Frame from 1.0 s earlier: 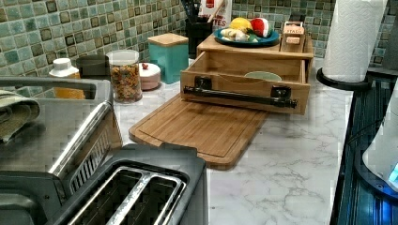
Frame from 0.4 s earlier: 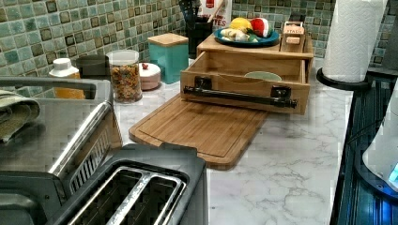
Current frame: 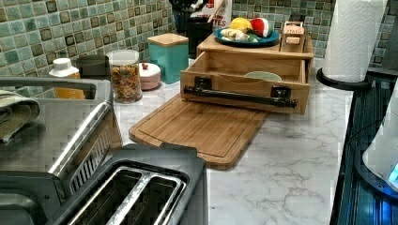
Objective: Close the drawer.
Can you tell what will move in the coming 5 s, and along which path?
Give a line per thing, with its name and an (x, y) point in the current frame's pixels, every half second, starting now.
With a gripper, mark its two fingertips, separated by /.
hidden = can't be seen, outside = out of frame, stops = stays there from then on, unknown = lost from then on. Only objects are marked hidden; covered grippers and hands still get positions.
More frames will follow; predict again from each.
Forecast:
wooden drawer with black handle: (248, 81) (248, 81) (248, 81) (248, 81) (248, 81) (248, 81) (249, 79) (251, 74) (254, 67) (255, 65) (255, 64)
black robot gripper: (181, 33)/(183, 31) (188, 63)/(191, 62) (196, 90)/(198, 88) (209, 105)/(212, 103) (225, 118)/(228, 116) (237, 121)/(239, 119) (239, 109)/(241, 107) (241, 103)/(243, 101) (243, 91)/(245, 90) (244, 86)/(246, 84) (244, 85)/(246, 83)

